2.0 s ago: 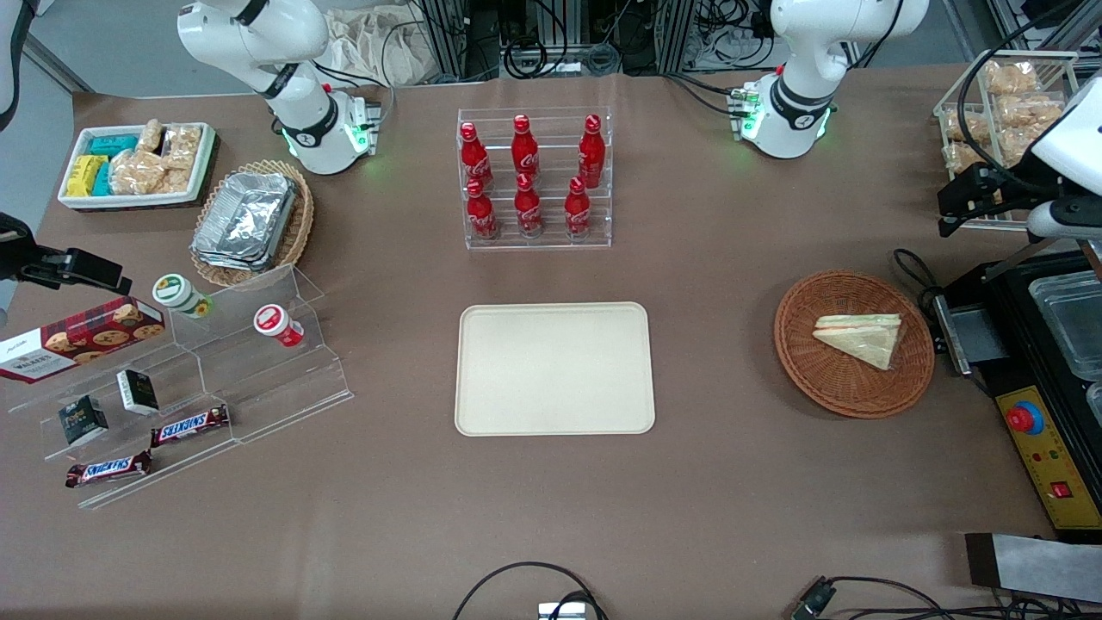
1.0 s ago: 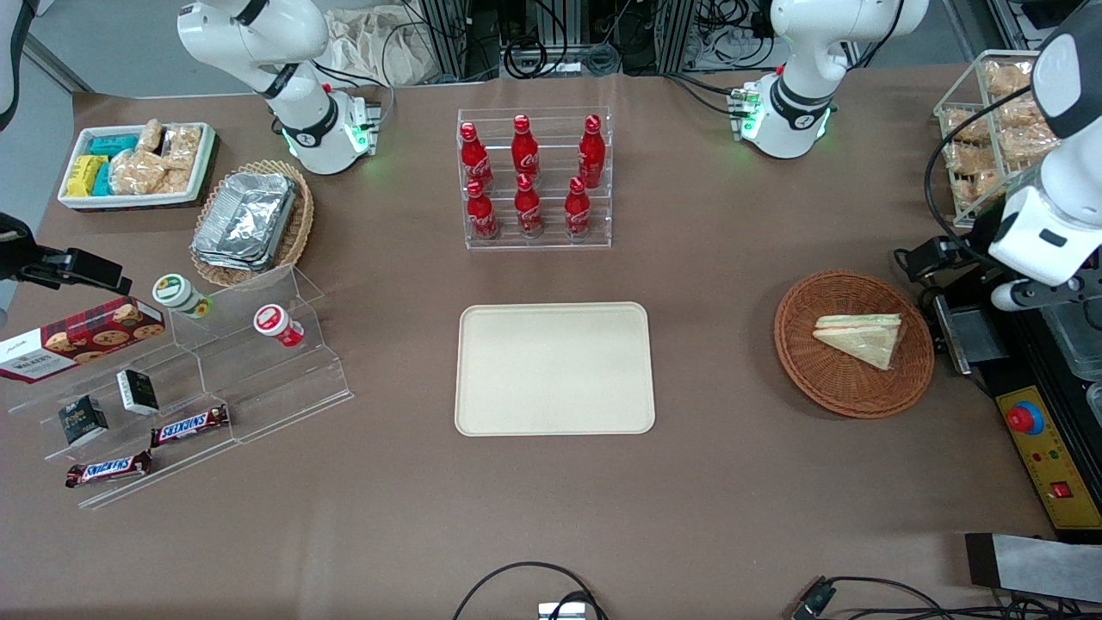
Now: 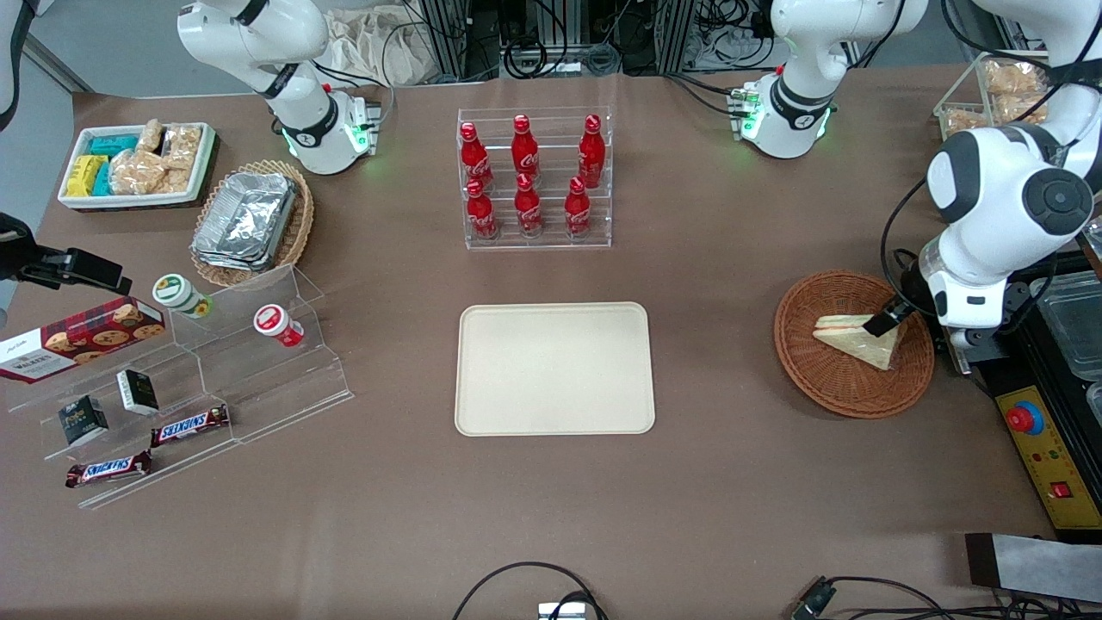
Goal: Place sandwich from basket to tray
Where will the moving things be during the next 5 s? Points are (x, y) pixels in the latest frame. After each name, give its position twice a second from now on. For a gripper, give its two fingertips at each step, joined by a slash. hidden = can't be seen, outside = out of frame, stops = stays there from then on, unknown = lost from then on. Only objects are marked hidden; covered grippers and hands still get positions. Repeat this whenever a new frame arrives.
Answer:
triangular sandwich: (863, 338) (863, 338) (863, 338) (862, 337) (860, 335) (863, 324) (838, 311) (760, 301) (694, 304) (646, 324) (616, 340)
gripper: (869, 329)/(902, 296) (872, 345)/(894, 307) (870, 350)/(889, 313) (866, 354)/(883, 318) (865, 346)/(873, 331) (872, 328)/(877, 321) (845, 312)/(851, 306) (766, 298)/(774, 295) (691, 289)/(701, 288) (635, 311)/(644, 311) (610, 332)/(618, 333)

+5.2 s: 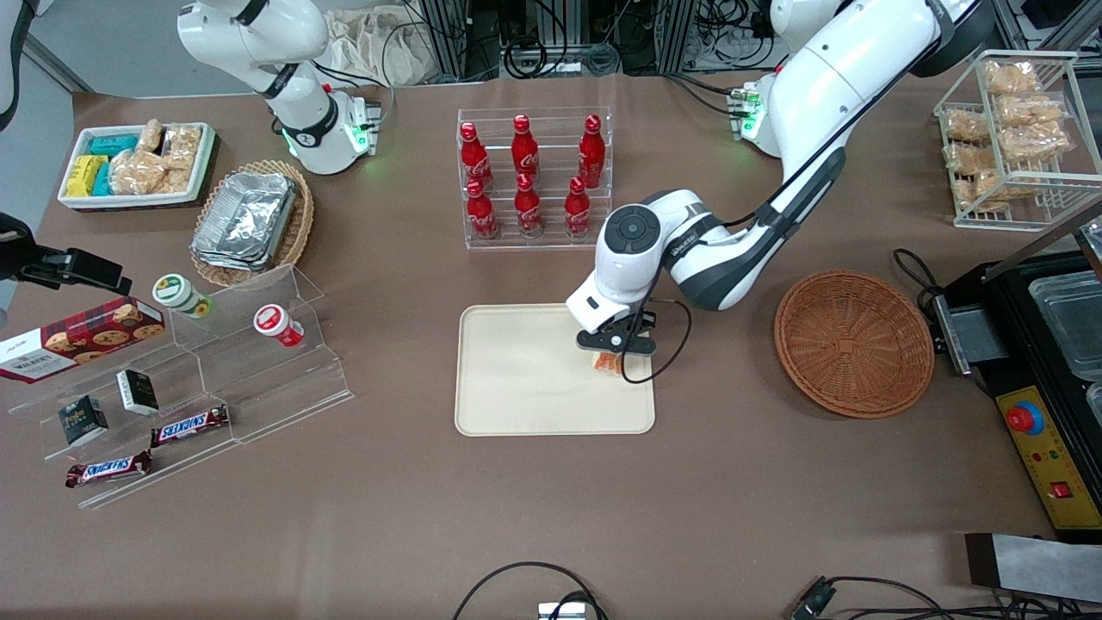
gripper: (609, 336)/(616, 337) (603, 336)/(611, 337) (606, 341)/(614, 342) (596, 343)/(627, 345) (593, 354)/(640, 356) (642, 383)/(695, 375) (687, 405)/(742, 388) (731, 399)/(789, 386) (800, 373)/(863, 367) (871, 332)/(940, 334) (894, 270)/(969, 274)

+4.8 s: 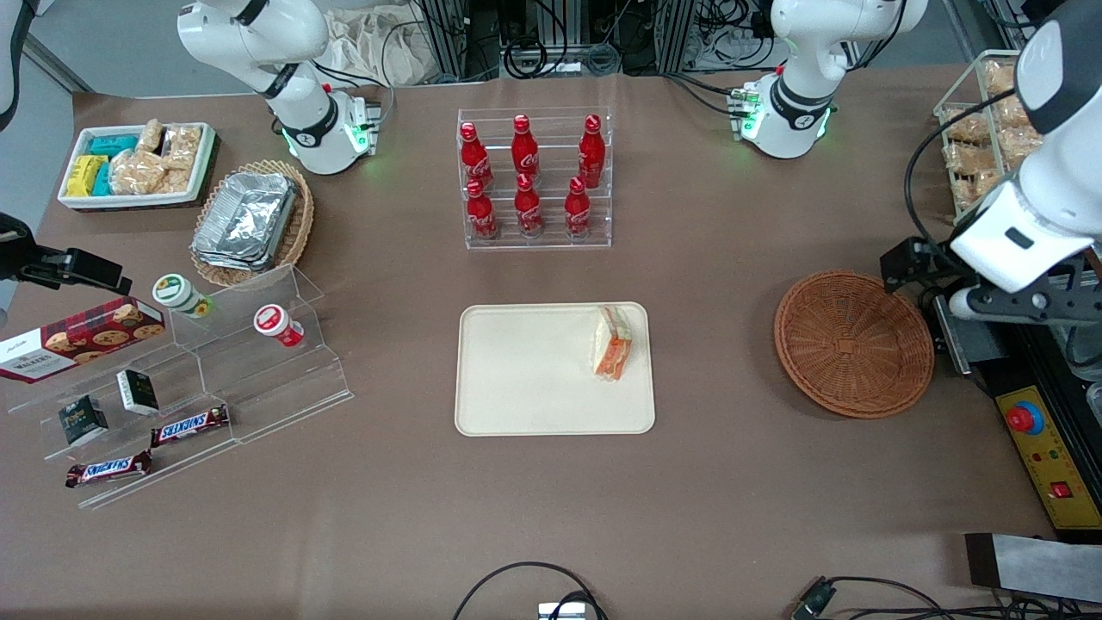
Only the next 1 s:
gripper: (889, 288)/(962, 292) (908, 233)/(986, 237) (920, 221)/(999, 223)

